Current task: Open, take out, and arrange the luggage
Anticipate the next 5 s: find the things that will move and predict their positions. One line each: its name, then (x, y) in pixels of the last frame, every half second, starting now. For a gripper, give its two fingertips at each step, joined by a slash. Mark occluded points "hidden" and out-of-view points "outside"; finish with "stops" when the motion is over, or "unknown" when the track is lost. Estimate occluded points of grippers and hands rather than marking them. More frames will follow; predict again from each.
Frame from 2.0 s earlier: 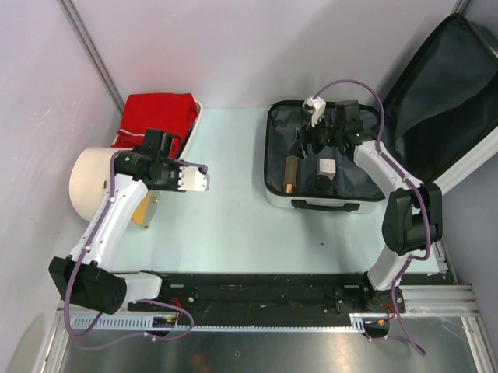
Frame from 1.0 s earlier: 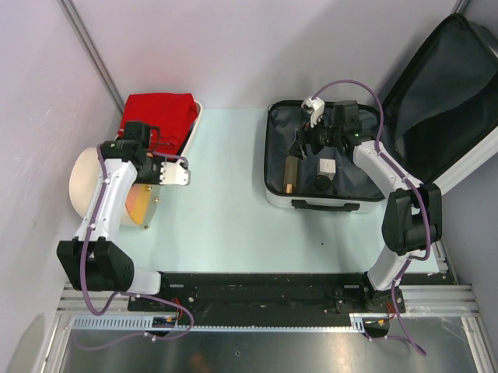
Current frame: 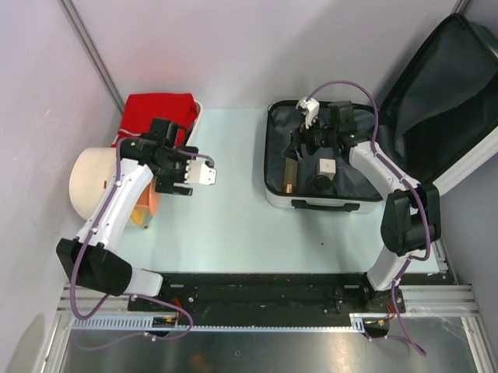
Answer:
small white box: (326, 168) (326, 168) (326, 168) (326, 168) (320, 168) (282, 170) (245, 174) (234, 195) stops
robot's left gripper: (177, 162)/(173, 188) (196, 119)/(202, 151) (216, 125)/(227, 152) (220, 124)/(231, 148) (222, 119)/(236, 141) (181, 90)/(205, 105) (171, 110)/(196, 123) (166, 122)/(191, 131) (185, 125)/(207, 139) (227, 173)/(239, 191) (231, 185)/(241, 202)
robot's right gripper: (283, 153)/(296, 141) (308, 157)/(328, 146) (322, 171)/(339, 158) (322, 172)/(328, 159) (322, 174)/(326, 160) (301, 164)/(304, 152) (243, 176)/(243, 161) (232, 203)/(230, 187) (251, 158)/(259, 134) (307, 135)/(324, 122) (307, 140)/(323, 128)

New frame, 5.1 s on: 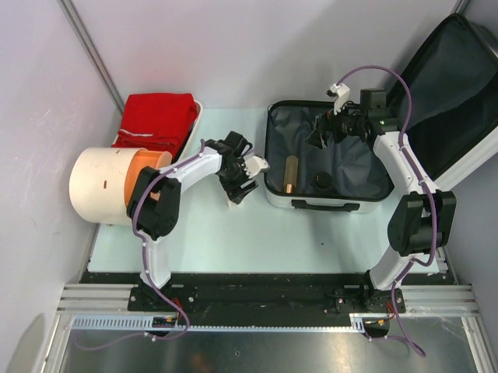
orange drawer: (148, 181) (148, 181) (148, 181) (148, 181) (148, 181) (148, 181) (145, 181) (139, 182) (133, 182) (130, 182) (129, 180)
small white box: (233, 196) (226, 189) (168, 146) (138, 165) (142, 168) (142, 177) hidden hidden hidden hidden hidden
robot's left gripper: (232, 188)/(240, 203) (224, 180)/(230, 193) (142, 137)/(159, 147) (122, 162)/(140, 164) (128, 163)/(144, 164) (134, 171)/(150, 172) (128, 148)/(151, 152) (175, 173)/(185, 178) (145, 168)/(156, 175) (145, 157)/(161, 175) (164, 181)/(163, 202)
robot's right gripper: (307, 141)/(323, 129) (307, 141)/(323, 130) (298, 145)/(312, 132) (288, 151)/(302, 138) (288, 151)/(302, 137) stops

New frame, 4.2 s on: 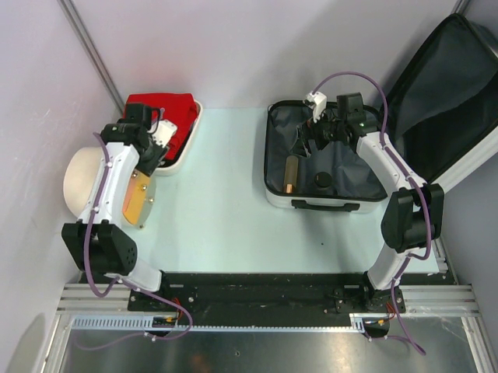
yellow drawer: (138, 196) (138, 195) (138, 194) (138, 193) (138, 193) (144, 192) (150, 190) (153, 189) stops
robot's left gripper: (135, 166)/(147, 173) (160, 169)/(167, 192) (161, 182)/(157, 201) (150, 183)/(146, 197) (148, 187)/(146, 193) (154, 188)/(153, 193) (177, 187)/(175, 192) (193, 152)/(188, 179) (207, 109)/(219, 136) (206, 115)/(223, 138) (203, 118)/(222, 140)
robot's right gripper: (291, 151)/(305, 138) (291, 152)/(306, 139) (291, 152)/(306, 139) (292, 152)/(307, 139) (293, 152)/(307, 139) (293, 152)/(308, 139) (293, 152)/(308, 139) (297, 153)/(312, 139) (290, 169)/(306, 163) (284, 166)/(299, 166) (282, 169)/(289, 170)

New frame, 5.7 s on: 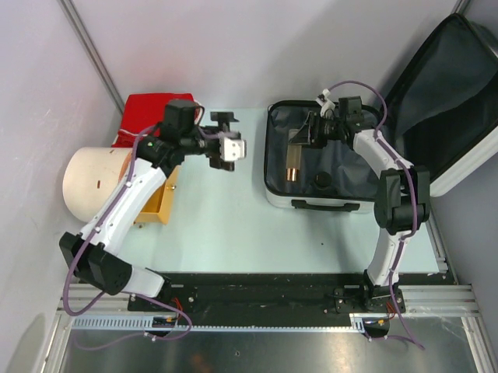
beige bottle with gold cap: (293, 155) (274, 164) (265, 171) (264, 175) (263, 178) (261, 181) hidden (165, 173) hidden hidden hidden
robot's left gripper: (239, 123)/(239, 154) (271, 154)/(258, 177) (276, 173)/(266, 186) (276, 177)/(267, 188) (274, 175)/(264, 186) (271, 177)/(264, 186) (249, 136)/(252, 151) (165, 165)/(178, 167) (137, 181)/(151, 181) (140, 184)/(159, 185) (146, 171)/(161, 172)
robot's right gripper: (290, 143)/(296, 145) (271, 150)/(273, 154) (257, 156)/(258, 159) (256, 160)/(257, 164) (254, 164)/(256, 169) (254, 159)/(257, 168) (294, 111)/(304, 117) (291, 122)/(302, 127) (284, 127)/(295, 132) stops

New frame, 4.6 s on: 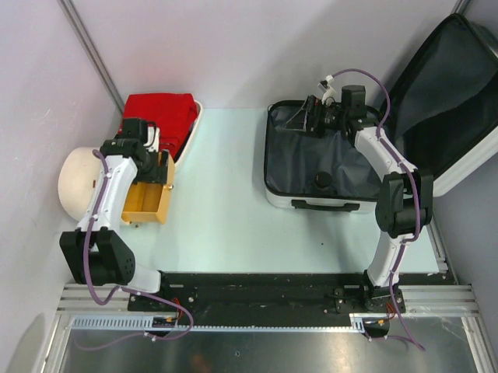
cream round drawer cabinet: (100, 186) (100, 186) (100, 186) (100, 186) (96, 186) (90, 186) stops
orange drawer: hidden hidden (123, 176) (123, 176) (117, 176) (108, 176) stops
yellow drawer: (150, 189) (150, 189) (150, 189) (144, 190) hidden hidden (121, 186) stops
robot's left gripper: (137, 183)/(161, 184) (156, 166)/(166, 167) (175, 177)/(182, 178) (155, 180)/(166, 182) (138, 175)/(152, 179) (144, 167)/(158, 178) (159, 185)/(158, 203) (150, 190)/(146, 203) (142, 194)/(139, 203) (151, 193)/(151, 193) (150, 185)/(143, 199)
robot's right gripper: (283, 127)/(295, 132) (281, 129)/(292, 133) (280, 129)/(292, 133) (283, 130)/(295, 134) (285, 130)/(297, 135) (287, 133)/(299, 137) (287, 134)/(298, 139) (288, 135)/(299, 139) (290, 137)/(301, 141) stops

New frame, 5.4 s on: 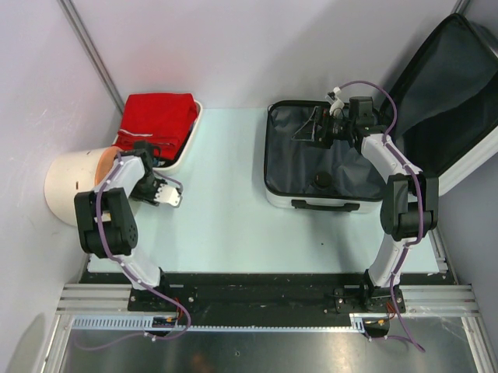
grey-green drawer: (134, 197) (134, 197) (141, 194) (147, 192) stops
round black-lidded jar: (323, 180) (323, 180) (323, 180) (323, 180) (323, 180) (323, 180) (323, 180) (321, 176) (304, 150) (266, 172) (255, 181)
robot's left gripper: (140, 192)/(136, 200) (138, 198)/(138, 198) (149, 198)/(149, 198) (170, 184)/(160, 203) (195, 137)/(190, 164) (215, 119)/(222, 145) (220, 127)/(229, 150) (215, 115)/(227, 137) (238, 137)/(237, 168) (263, 162)/(256, 185) (260, 175)/(254, 190)
robot's right gripper: (293, 138)/(304, 143) (293, 139)/(304, 144) (293, 139)/(304, 144) (293, 139)/(304, 144) (302, 149)/(317, 145) (324, 188)/(337, 174) (319, 190)/(329, 176) (319, 182)/(326, 172) (302, 157)/(307, 147) (268, 181)/(267, 171) (257, 189)/(254, 178)

